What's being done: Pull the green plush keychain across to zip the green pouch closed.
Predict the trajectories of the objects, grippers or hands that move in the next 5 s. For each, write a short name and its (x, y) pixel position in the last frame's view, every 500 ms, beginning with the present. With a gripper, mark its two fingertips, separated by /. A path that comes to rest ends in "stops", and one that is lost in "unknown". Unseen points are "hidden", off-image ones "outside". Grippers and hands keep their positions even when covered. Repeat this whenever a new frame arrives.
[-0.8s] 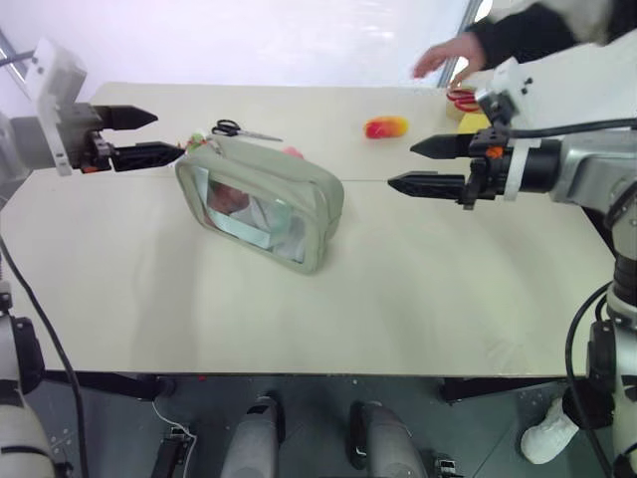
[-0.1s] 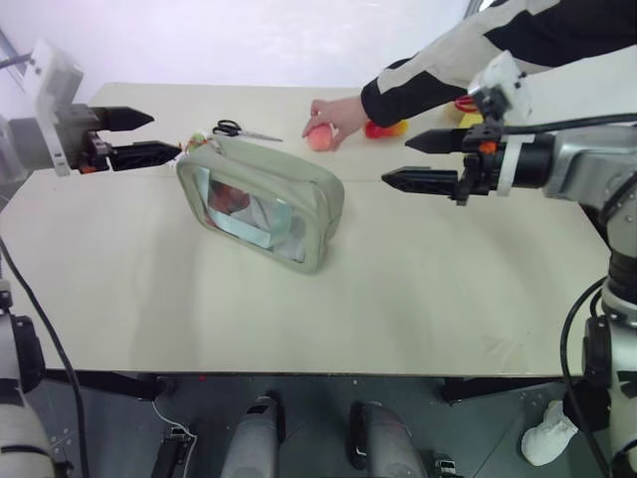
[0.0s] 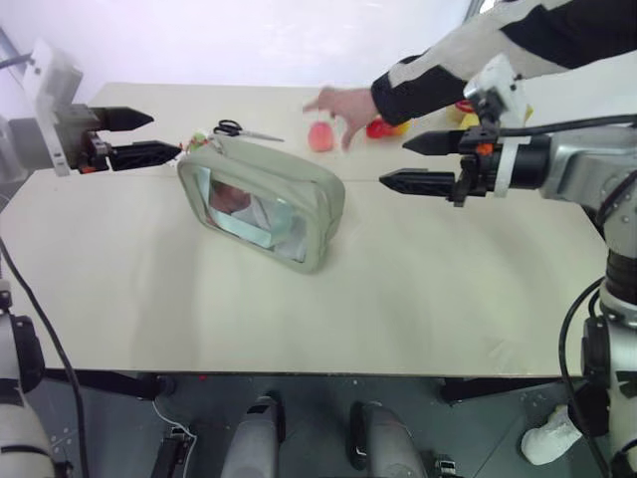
green pouch with clear window: (261, 203) (260, 203) (263, 202) (276, 194) (280, 192) (278, 192) (275, 195) (271, 198) stops
green plush keychain: (197, 146) (197, 146) (200, 147) (197, 160) (195, 165) (193, 165) (193, 164) (192, 162) stops
left gripper: (182, 150)/(154, 119) (177, 160)/(150, 128) (188, 190)/(162, 157) (195, 186)/(167, 154) (199, 184)/(172, 152) (201, 182)/(174, 150) (195, 168)/(164, 146) (190, 160)/(157, 149) (196, 173)/(174, 166) (201, 173)/(182, 166) (206, 169)/(185, 160)
right gripper: (378, 179)/(402, 145) (372, 178)/(394, 142) (286, 236)/(299, 188) (324, 193)/(329, 173) (334, 193)/(337, 159) (327, 198)/(332, 160) (321, 195)/(327, 174) (317, 195)/(323, 183) stops

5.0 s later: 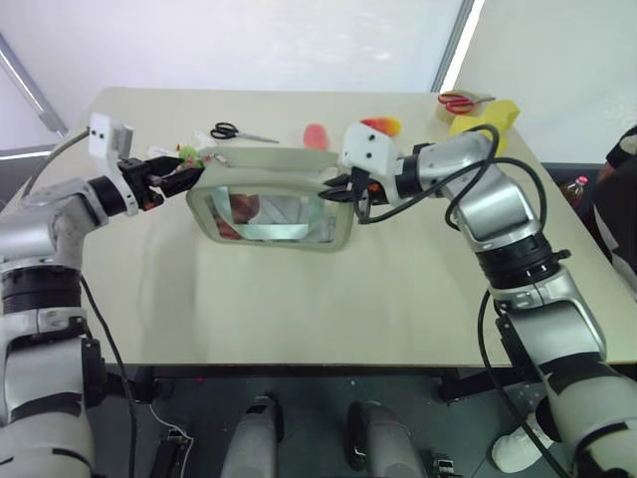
green plush keychain: (189, 158) (183, 147) (189, 122) (249, 151) (250, 151) (253, 144) (251, 142) (252, 139) (251, 133) (253, 115) hidden
left gripper: (206, 169)/(185, 160) (195, 160)/(183, 154) (198, 138)/(192, 135) (250, 173)/(237, 149) (219, 184)/(198, 148) (213, 189)/(203, 179) (211, 191)/(205, 188) (214, 192)/(207, 189) (215, 193)/(209, 190) stops
right gripper: (317, 195)/(322, 183) (317, 194)/(322, 182) (317, 193)/(322, 181) (316, 193)/(320, 181) (316, 192)/(320, 180) (315, 191)/(320, 179) (305, 146)/(316, 107) (263, 145)/(288, 117) (246, 141)/(265, 129) (262, 124)/(268, 120) (302, 161)/(307, 157)

